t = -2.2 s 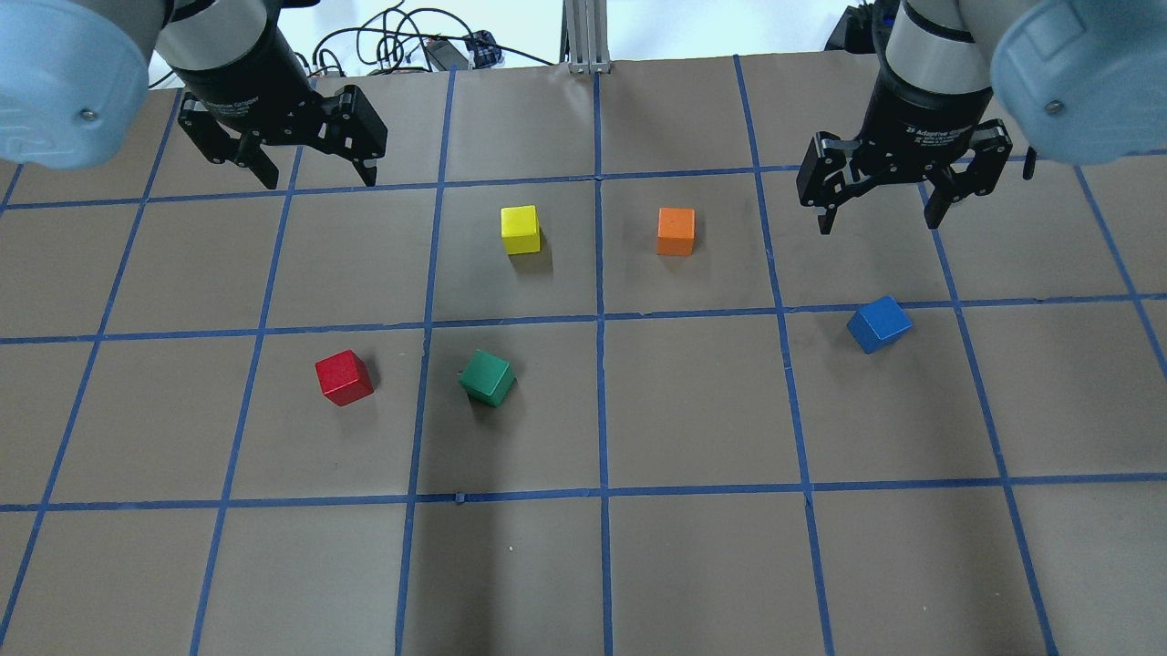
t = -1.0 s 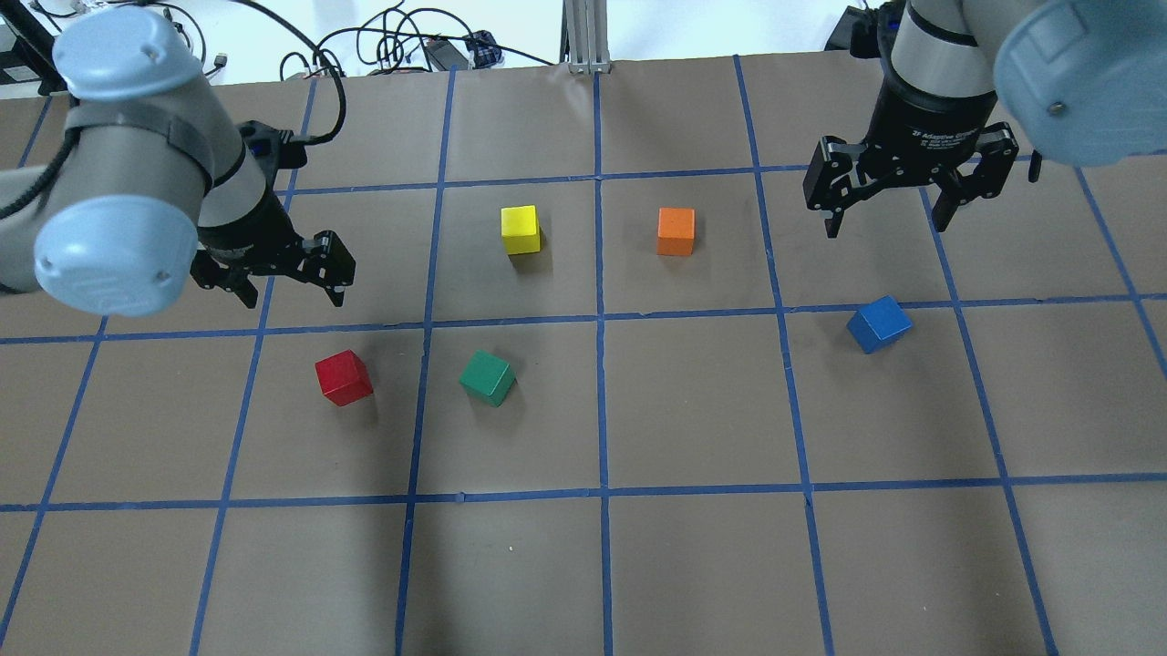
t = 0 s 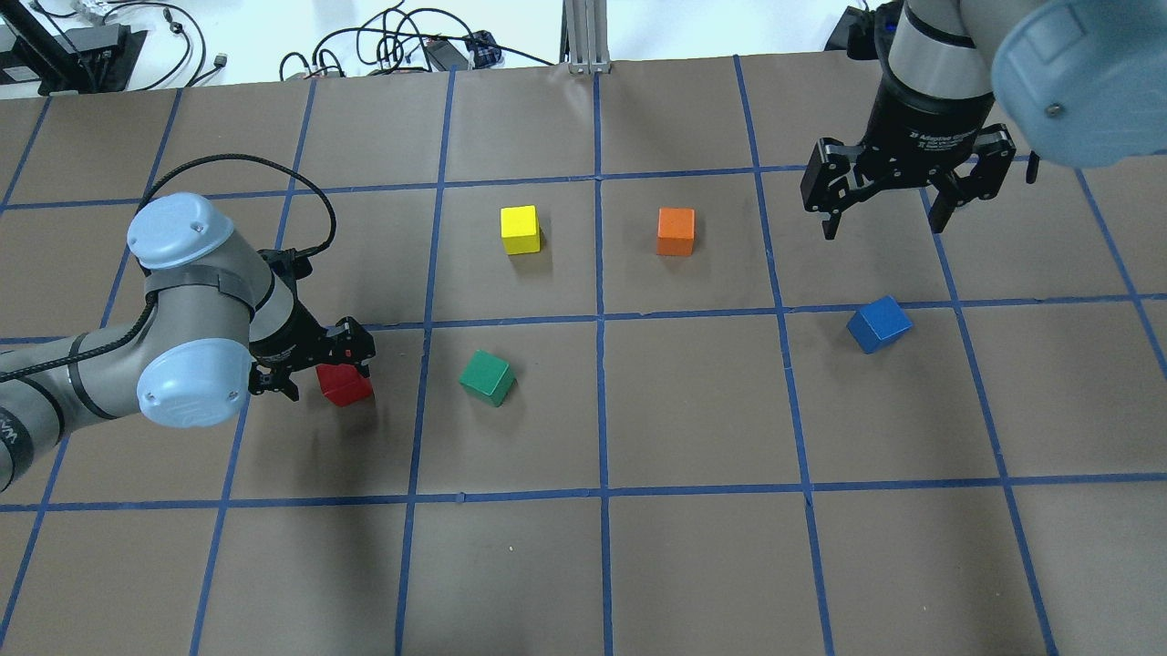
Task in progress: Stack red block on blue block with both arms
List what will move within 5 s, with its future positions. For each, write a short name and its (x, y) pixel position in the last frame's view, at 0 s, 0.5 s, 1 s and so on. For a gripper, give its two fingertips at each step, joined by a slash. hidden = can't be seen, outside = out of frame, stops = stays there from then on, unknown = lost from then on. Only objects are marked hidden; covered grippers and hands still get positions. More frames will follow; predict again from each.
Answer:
red block: (343, 381) (343, 378) (339, 346) (449, 291) (567, 284) (598, 304) stops
robot's left gripper: (299, 393)/(363, 371) (311, 396)/(371, 373) (322, 354)/(360, 342) (430, 283)/(469, 281) (558, 285)/(598, 282) (580, 306)/(617, 303) (568, 300)/(623, 298) (460, 226)/(532, 228) (356, 212)/(441, 203) (280, 193)/(377, 183) (244, 154)/(349, 146)
robot's right gripper: (830, 232)/(927, 226) (829, 235)/(925, 229) (829, 236)/(925, 230) (828, 236)/(924, 230) (823, 235)/(919, 230) (825, 231)/(921, 226) (821, 233)/(915, 228) (809, 238)/(898, 234) (733, 223)/(811, 221) (647, 229)/(717, 228) (599, 257)/(666, 259)

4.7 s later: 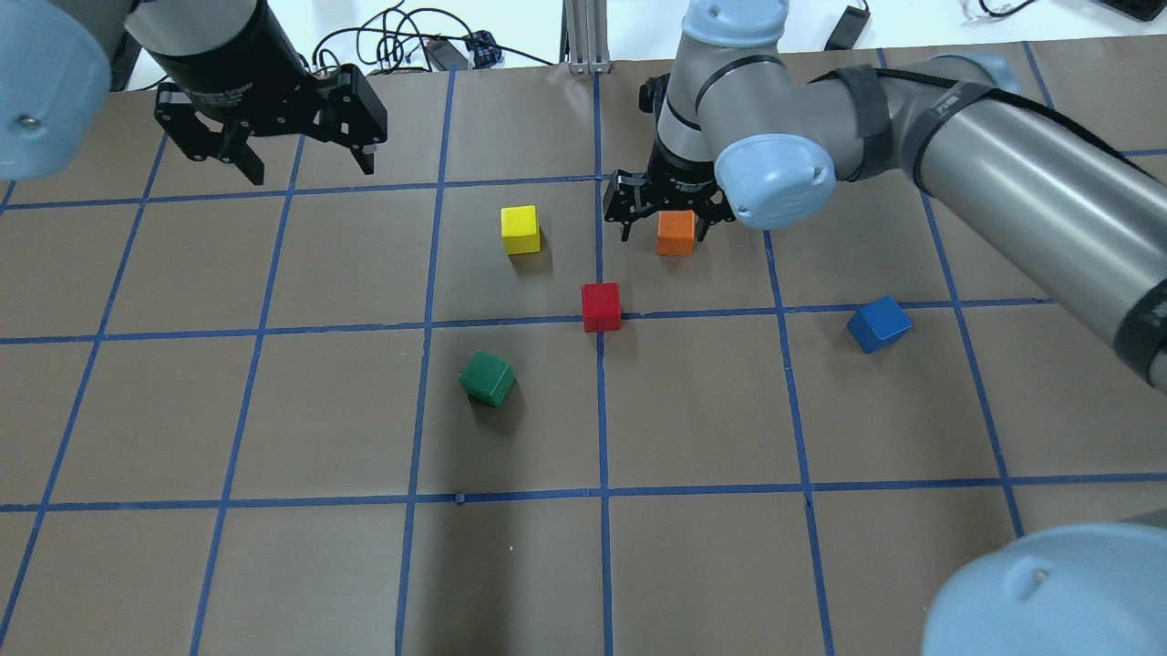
red block: (600, 306) (600, 306) (600, 306) (601, 306) (614, 287) (671, 252) (786, 234) (877, 252) (901, 281) (899, 296) (893, 304)
robot's left gripper: (263, 175)/(364, 164) (243, 153)/(347, 149) (242, 167)/(344, 170) (255, 182)/(352, 184) (245, 186)/(346, 183) (237, 188)/(339, 184) (241, 191)/(342, 187) stops
robot's right gripper: (626, 236)/(694, 237) (592, 268)/(658, 269) (578, 288)/(641, 289) (575, 298)/(634, 298) (588, 289)/(625, 289) (645, 238)/(685, 236) (764, 210)/(807, 207) (852, 248)/(891, 239) (879, 277)/(916, 266) (874, 287)/(911, 276) (870, 298)/(905, 287)

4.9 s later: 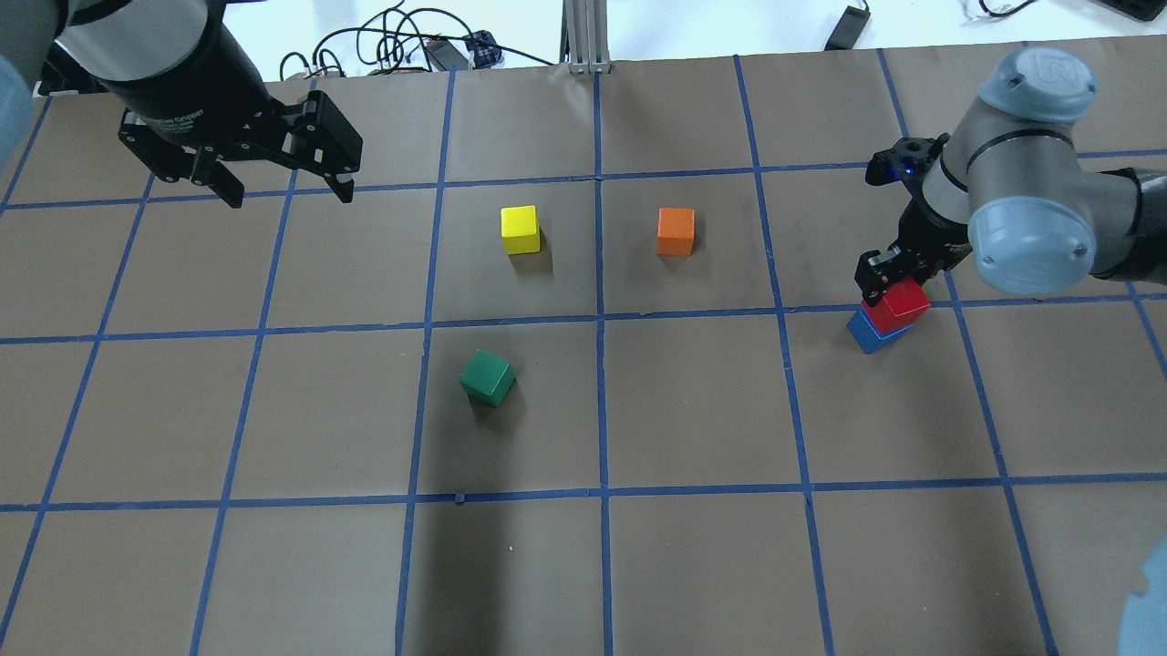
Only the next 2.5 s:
robot's right gripper: (870, 298)/(906, 287) (869, 299)/(905, 288) (869, 299)/(906, 288) (865, 299)/(915, 283) (874, 261)/(940, 244) (895, 196)/(977, 186)

